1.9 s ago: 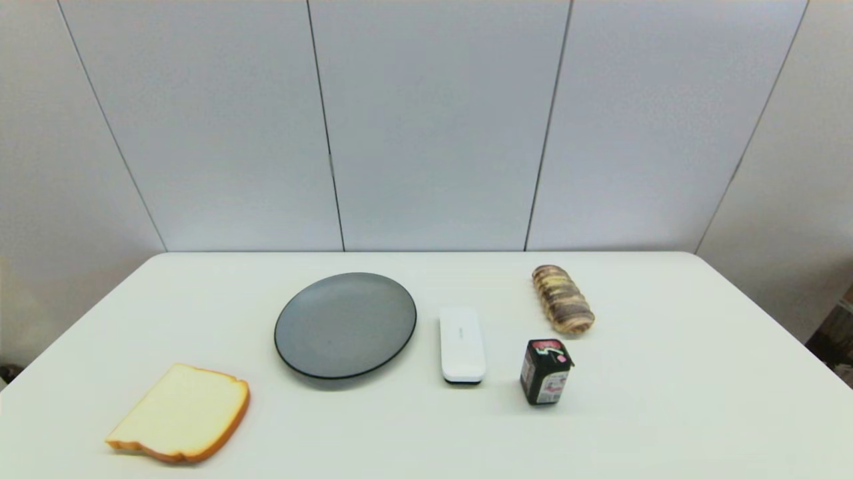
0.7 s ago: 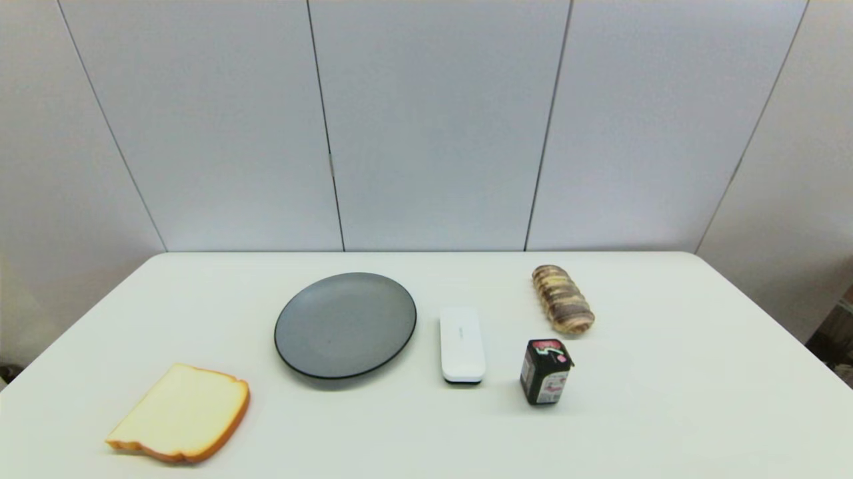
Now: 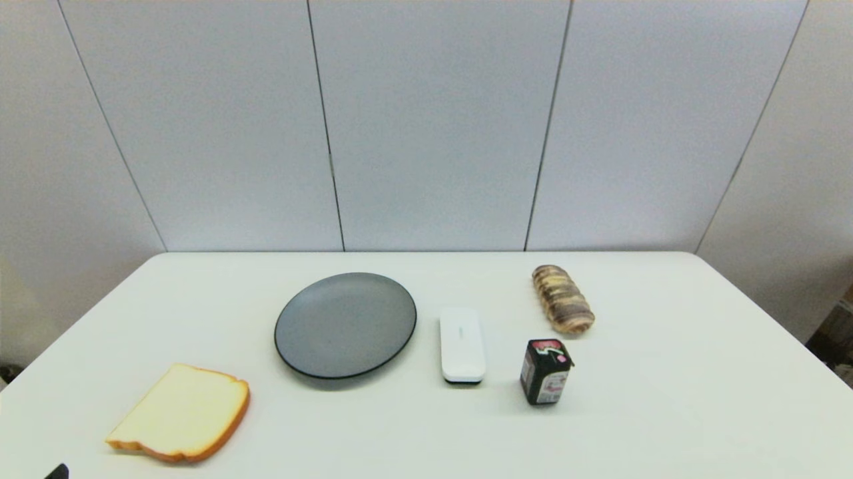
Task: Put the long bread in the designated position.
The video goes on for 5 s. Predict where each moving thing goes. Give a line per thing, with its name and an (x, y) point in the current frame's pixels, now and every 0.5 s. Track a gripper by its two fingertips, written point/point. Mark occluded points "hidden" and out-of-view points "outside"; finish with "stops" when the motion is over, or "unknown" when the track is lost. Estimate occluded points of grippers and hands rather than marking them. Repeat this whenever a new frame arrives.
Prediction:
robot's left gripper: outside/(65, 474) (82, 272)/(159, 298) (259, 160)/(324, 172) (401, 166)/(464, 171) (472, 199)/(535, 209) (510, 235)/(573, 251) (523, 235)/(585, 252) (533, 239)/(593, 256) (548, 260)/(606, 281) (548, 280)/(604, 304) (547, 282)/(602, 306)

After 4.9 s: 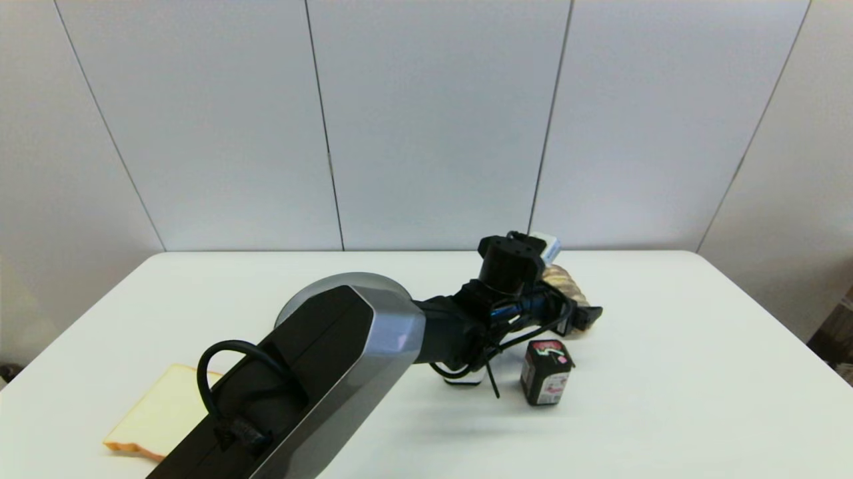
long striped bread roll: (562, 299) (562, 299) (562, 299) (562, 299) (562, 299) (562, 298) (560, 297) (548, 289) (503, 258) (458, 226) (424, 214)
robot's left gripper: (547, 282)/(602, 306) (544, 280)/(598, 305) (544, 282)/(597, 308) (543, 285)/(595, 310) (543, 288)/(595, 314) (544, 290)/(586, 310) (561, 298)/(566, 300) (560, 292)/(563, 294) (534, 251)/(538, 252) (478, 212)/(482, 213) (395, 206)/(399, 206)

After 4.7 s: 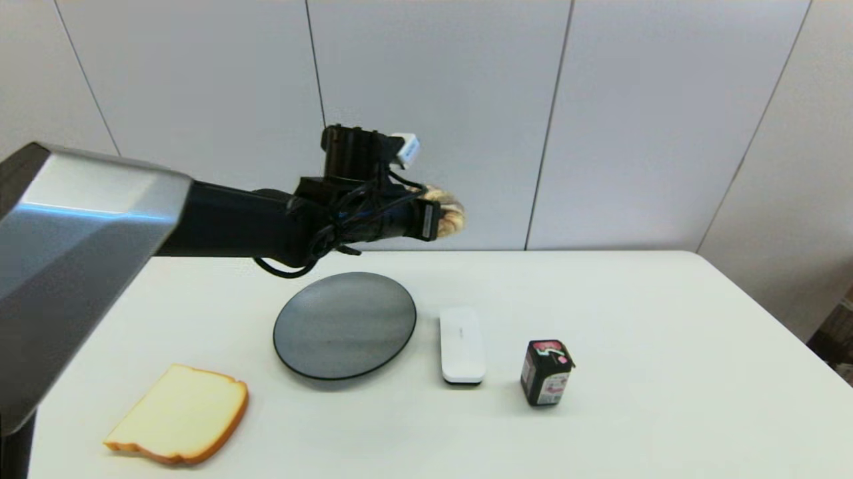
long striped bread roll: (437, 212) (412, 216) (387, 220) (364, 224) hidden hidden hidden hidden (353, 249) (356, 256) (355, 258)
robot's left gripper: (442, 209)/(446, 210) (377, 201)/(381, 201) (370, 208)/(374, 207) (374, 220)/(378, 219) (371, 232)/(375, 231) (363, 239)/(367, 238) (358, 232)/(361, 231) (353, 231)/(357, 229) (361, 236)/(364, 234) (362, 242)/(365, 240) (360, 244)/(363, 242)

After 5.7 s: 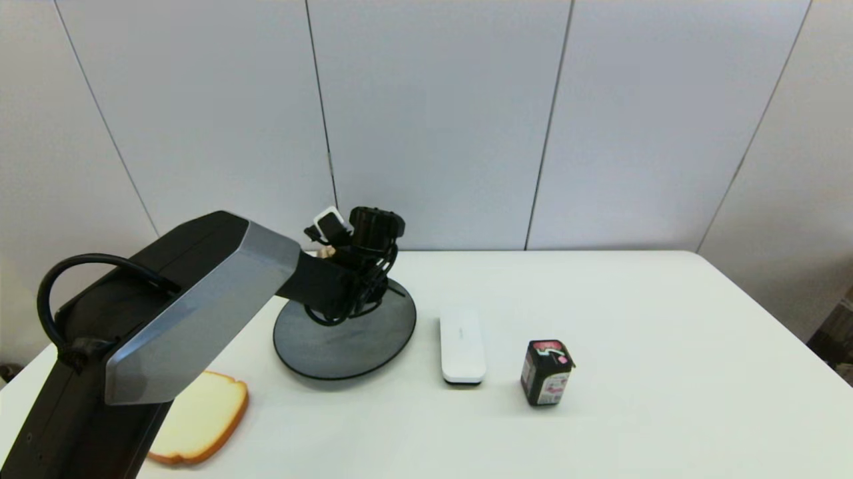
robot's left gripper: (359, 248)/(362, 245) (358, 247)/(362, 245) (360, 246)/(364, 244) (359, 247)/(367, 241) (349, 254)/(377, 235) (343, 244)/(379, 218) (321, 235)/(362, 203) (269, 205)/(323, 170) (220, 163)/(292, 134) (181, 173)/(262, 172) (44, 194)/(148, 212)

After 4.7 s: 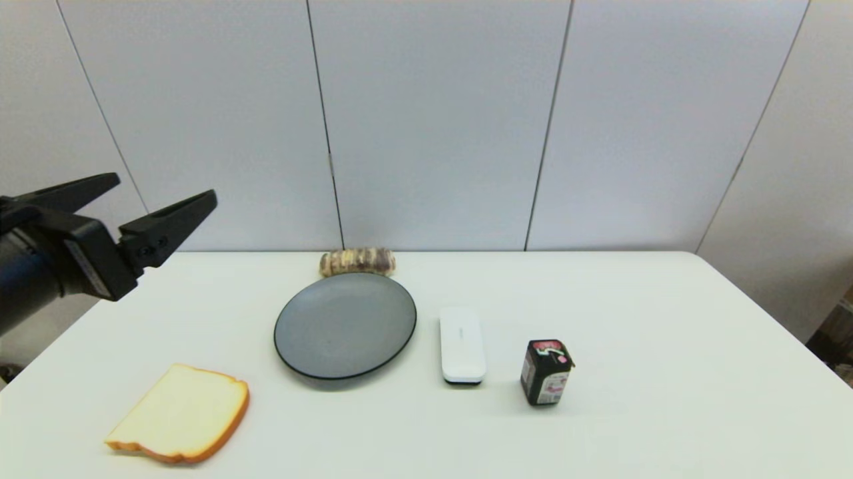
robot's left gripper: (126, 183)/(217, 198) outside/(92, 220) outside/(68, 351) outside/(76, 443) outside outside outside outside outside stops

